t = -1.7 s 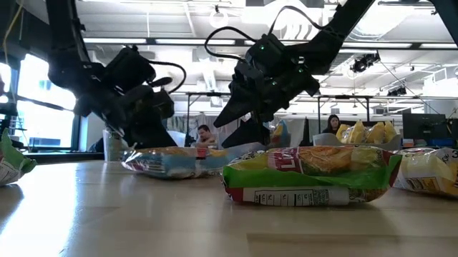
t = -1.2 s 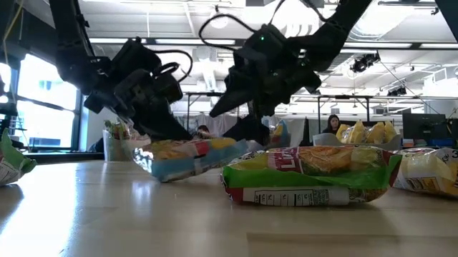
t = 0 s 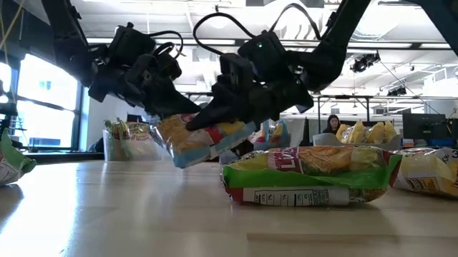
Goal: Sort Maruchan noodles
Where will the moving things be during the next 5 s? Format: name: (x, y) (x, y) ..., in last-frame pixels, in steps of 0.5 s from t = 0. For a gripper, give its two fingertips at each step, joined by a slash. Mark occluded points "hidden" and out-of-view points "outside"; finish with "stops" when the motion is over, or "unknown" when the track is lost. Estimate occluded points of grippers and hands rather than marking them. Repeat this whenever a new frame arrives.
blue ramen packet: (202, 138) (220, 133) (239, 128) (253, 126) (252, 131) (248, 139) (246, 141) stops
robot's left gripper: (202, 115)/(201, 112) (187, 93)/(186, 92) (173, 86)/(173, 85) (173, 88)/(173, 87) (174, 87)/(174, 86) (174, 87)/(174, 86) (174, 87)/(174, 86) (174, 87)/(174, 86) (173, 98)/(172, 97) (164, 119)/(164, 119) (158, 126)/(158, 126)
robot's right gripper: (190, 129)/(193, 144) (205, 113)/(208, 125) (236, 101)/(243, 106) (247, 126)/(254, 129) (246, 133)/(254, 136) (243, 128)/(254, 133) (246, 126)/(254, 128) (231, 92)/(231, 92) (222, 103)/(222, 103) (233, 104)/(233, 104) (232, 100)/(232, 100)

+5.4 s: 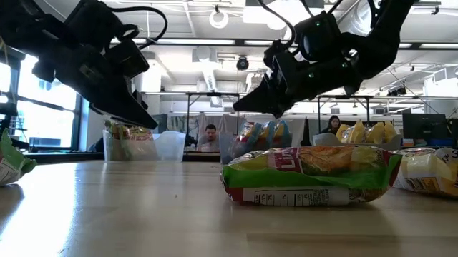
green and pink ramen packet: (1, 163) (1, 163) (1, 163) (2, 163) (2, 164) (2, 164) (28, 165) (43, 165) (52, 159) (59, 148) (66, 136)
robot's left gripper: (155, 126)/(154, 125) (82, 143)/(64, 131) (78, 129)/(51, 105) (35, 150)/outside outside (9, 159)/(9, 159) (79, 131)/(78, 131) (88, 146)/(72, 133) (108, 165)/(83, 152) (92, 188)/(62, 177) (122, 126)/(120, 125)
robot's right gripper: (234, 107)/(234, 107) (236, 111)/(236, 112) (239, 121)/(240, 123) (239, 119)/(240, 123) (239, 119)/(240, 123) (239, 120)/(241, 123) (240, 122)/(241, 124) (240, 121)/(241, 124) (240, 121)/(241, 124) (240, 121)/(241, 124) (233, 112)/(234, 113)

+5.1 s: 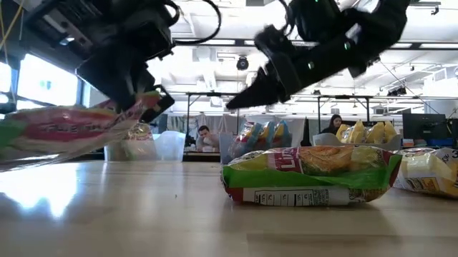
green and pink ramen packet: (68, 134) (143, 115) (182, 72) (186, 44) (184, 37) (183, 34) (183, 31) (193, 52) (193, 65) (185, 67) (184, 67)
robot's left gripper: (132, 109)/(131, 109) (179, 96)/(179, 96) (185, 45)/(185, 45) (182, 27)/(182, 26) (177, 10)/(177, 10) (175, 2)/(175, 2) outside (164, 33)/(166, 30) (162, 42)/(162, 34) (185, 53)/(184, 44) (190, 67)/(187, 57)
robot's right gripper: (228, 106)/(229, 107) (214, 83)/(220, 95) (217, 52)/(224, 72) (198, 31)/(207, 51) (191, 23)/(199, 43) (189, 18)/(195, 36) (186, 22)/(189, 29) (199, 51)/(201, 56) (207, 74)/(207, 79) (201, 68)/(201, 72) (201, 66)/(200, 70)

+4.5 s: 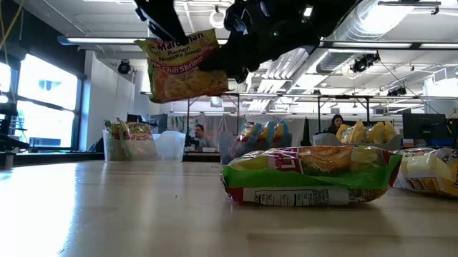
green and pink ramen packet: (185, 67) (184, 67) (181, 64) (167, 72) (156, 106) (154, 125) (150, 135) (144, 140) (142, 140) stops
robot's left gripper: (185, 53)/(184, 44) (190, 67)/(187, 57) (186, 61)/(186, 59) (171, 62)/(171, 61) (155, 106)/(156, 106) (156, 119)/(157, 119) (152, 130)/(153, 130) (144, 136)/(149, 135) (141, 129)/(148, 128) (128, 128)/(135, 128) (127, 117)/(133, 118)
robot's right gripper: (201, 68)/(201, 72) (201, 66)/(200, 70) (201, 68)/(200, 74) (218, 82)/(220, 86) (222, 85)/(222, 85) (225, 88)/(225, 88) (226, 90)/(226, 90) stops

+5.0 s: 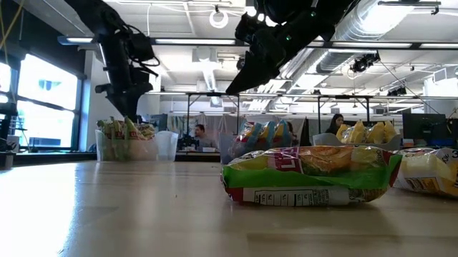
robot's left gripper: (127, 117)/(133, 118) (131, 94)/(136, 94) (148, 84)/(149, 84) (164, 84)/(164, 84) (185, 76)/(185, 76) (187, 80)/(187, 80) (186, 77)/(186, 77) (186, 67)/(186, 67) (183, 56)/(183, 56) (176, 66)/(176, 66) (182, 95)/(182, 94)
robot's right gripper: (228, 92)/(228, 92) (228, 92)/(228, 92) (227, 91)/(227, 91) (227, 91)/(227, 91) (220, 87)/(220, 87) (219, 85)/(219, 85) (219, 84)/(219, 84) (217, 82)/(217, 82) (218, 84)/(218, 84) (226, 86)/(226, 86) (296, 87)/(296, 87)

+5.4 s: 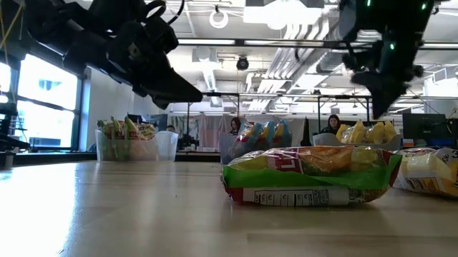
blue ramen packet: hidden hidden hidden hidden (308, 161) (293, 157) (289, 156) (287, 157) (281, 160) (275, 161) (269, 162)
robot's left gripper: (200, 99)/(199, 97) (203, 99)/(203, 97) (204, 100)/(204, 99) (209, 113)/(209, 111) (252, 137)/(254, 137) (250, 142)/(252, 145) (249, 144)/(250, 147) (250, 139)/(249, 134) (248, 148)/(246, 145) (233, 159)/(233, 159) (219, 146)/(219, 146)
robot's right gripper: (373, 117)/(373, 117) (411, 156)/(411, 156) (320, 141)/(320, 141) (331, 127)/(331, 127) (336, 154)/(336, 154) (312, 168)/(312, 168) (311, 168)/(311, 168) (310, 167)/(310, 167) (307, 164)/(307, 164) (304, 161)/(303, 161) (309, 128)/(309, 128)

